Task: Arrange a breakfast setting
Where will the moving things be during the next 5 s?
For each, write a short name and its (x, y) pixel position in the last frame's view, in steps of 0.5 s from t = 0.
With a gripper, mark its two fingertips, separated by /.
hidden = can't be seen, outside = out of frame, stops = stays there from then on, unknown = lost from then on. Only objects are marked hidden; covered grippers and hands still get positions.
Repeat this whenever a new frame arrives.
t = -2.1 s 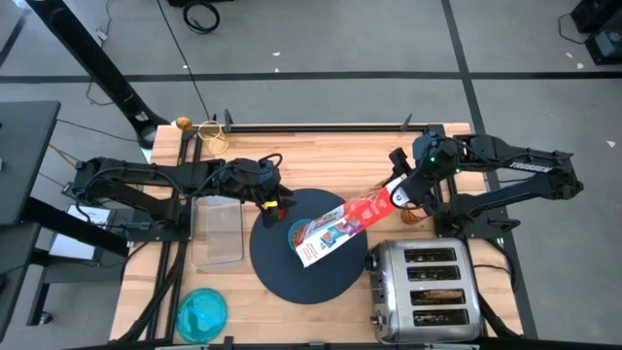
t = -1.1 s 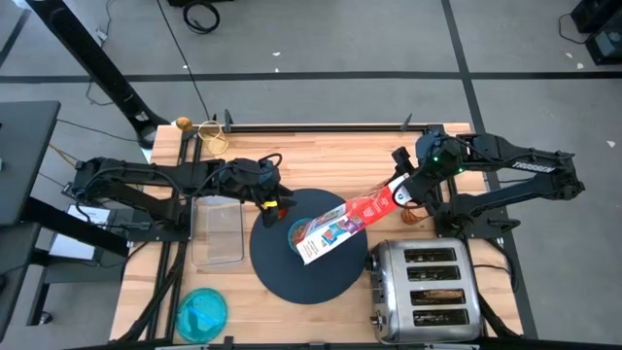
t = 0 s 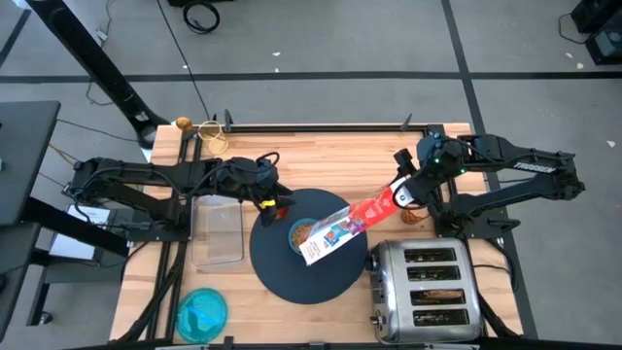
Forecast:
red and white cereal box: (353, 220) (348, 221) (345, 224) (347, 221) (351, 216) (356, 211) (359, 207) (362, 204) (364, 193) (364, 178) (361, 140)
robot's left gripper: (294, 194)/(296, 202) (294, 196)/(296, 204) (292, 194)/(294, 203) (291, 195)/(293, 203) (291, 195)/(293, 204) (293, 193)/(295, 201) (291, 181)/(293, 190) (285, 174)/(286, 182) (278, 156)/(280, 164) (269, 135)/(271, 143) (264, 116)/(267, 130)
robot's right gripper: (396, 205)/(387, 190) (389, 207)/(379, 192) (385, 205)/(375, 190) (386, 204)/(377, 189) (392, 204)/(383, 189) (399, 202)/(390, 186) (399, 202)/(391, 186) (401, 202)/(393, 187) (407, 195)/(400, 179) (409, 183)/(401, 166) (434, 134)/(426, 114)

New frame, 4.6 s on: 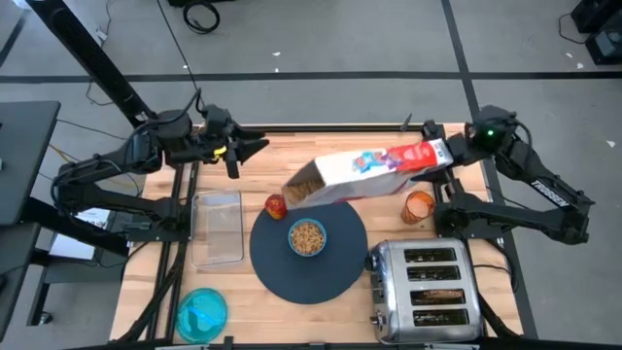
red and white cereal box: (364, 175) (360, 131) (356, 87) (343, 62) (321, 70) (312, 70) (301, 52) (314, 55) (367, 94) (390, 112) (392, 119)
robot's left gripper: (267, 134)/(269, 142) (272, 114)/(275, 130) (308, 112)/(310, 139) (319, 101)/(321, 124) (322, 95)/(322, 117) (321, 92)/(322, 106) (311, 76)/(311, 89) (309, 69)/(312, 80) (356, 104)/(358, 115) (372, 122)/(377, 132) (371, 131)/(378, 140)
robot's right gripper: (409, 177)/(402, 160) (443, 121)/(435, 100) (415, 98)/(407, 81) (380, 108)/(373, 92) (362, 111)/(357, 96) (351, 116)/(347, 98) (363, 125)/(362, 98) (382, 119)/(392, 98) (397, 101)/(409, 80) (390, 124)/(397, 102) (385, 134)/(388, 112)

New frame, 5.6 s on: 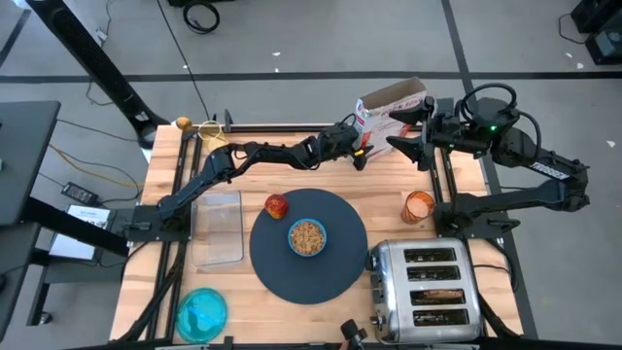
orange cup of milk: (417, 208) (417, 208) (417, 208) (417, 208) (417, 208) (417, 208) (414, 207) (388, 200) (347, 201) (336, 198) (334, 196)
robot's left gripper: (364, 134)/(373, 146) (353, 142)/(362, 156) (344, 143)/(354, 158) (328, 142)/(337, 158) (310, 130)/(319, 147) (302, 125)/(311, 143) (300, 127)/(310, 145) (294, 125)/(304, 144) (281, 120)/(291, 140) stops
robot's right gripper: (385, 137)/(387, 115) (395, 143)/(394, 120) (398, 160)/(399, 136) (400, 189)/(411, 177) (400, 203)/(414, 197) (402, 213)/(413, 209) (403, 210)/(404, 210) (384, 206)/(385, 206) (347, 208)/(347, 208) (342, 204)/(342, 204) (341, 208)/(340, 208)

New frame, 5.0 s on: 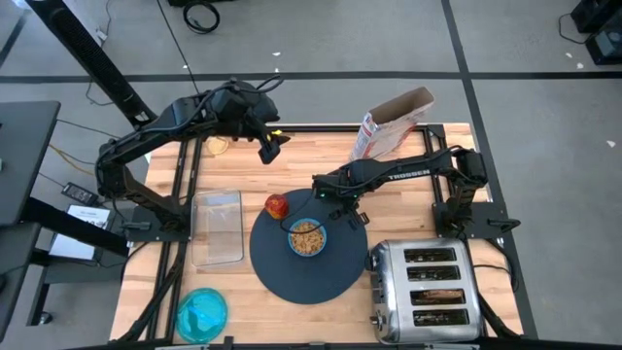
translucent teal plate: (201, 315) (201, 315) (201, 315) (201, 315) (201, 315) (201, 315) (201, 315) (201, 315) (201, 314) (202, 312) (219, 313)
blue plastic spoon: (203, 316) (203, 316) (203, 316) (203, 316) hidden hidden (203, 316) (203, 316) (203, 315) (204, 313) (219, 314)
robot's left gripper: (280, 119)/(290, 139) (277, 119)/(287, 138) (269, 157)/(276, 176) (242, 271)/(255, 285) (228, 325)/(244, 336) (219, 319)/(230, 325) (218, 320)/(227, 322) (211, 322)/(220, 325) (208, 325)/(216, 329) (212, 326)/(214, 327) (220, 331)/(220, 331)
robot's right gripper: (341, 209)/(341, 208) (342, 211)/(339, 205) (337, 205)/(333, 196) (356, 204)/(354, 193) (364, 241)/(363, 228) (359, 277)/(358, 264) (358, 273)/(357, 260) (357, 273)/(356, 260) (353, 273)/(353, 260) (349, 271)/(348, 258) (346, 266)/(346, 254)

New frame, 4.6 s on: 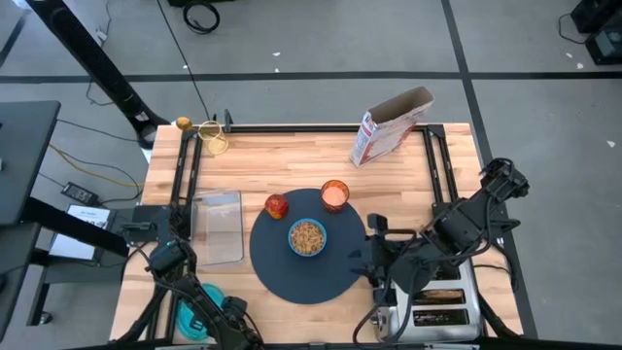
translucent teal plate: (202, 312) (223, 313) (251, 310) (285, 305) (278, 271) stops
blue plastic spoon: (204, 313) (222, 314) (248, 312) (278, 309) (278, 270) (275, 272) (278, 270) (279, 269) hidden hidden hidden
robot's left gripper: (213, 326)/(214, 327) (221, 332)/(222, 332) (241, 338)/(241, 339) (262, 319)/(262, 319) (265, 283)/(265, 284) (262, 286)/(262, 286) (264, 285)/(262, 289) (260, 283)/(257, 292) (282, 246)/(285, 256) (286, 259)/(288, 270) (283, 265)/(287, 274)
robot's right gripper: (349, 270)/(348, 257) (346, 265)/(345, 252) (350, 263)/(349, 251) (377, 254)/(376, 242) (383, 248)/(383, 237) (387, 256)/(386, 244) (393, 266)/(392, 255) (395, 269)/(394, 258) (391, 256)/(390, 245) (395, 261)/(394, 249) (395, 262)/(394, 250)

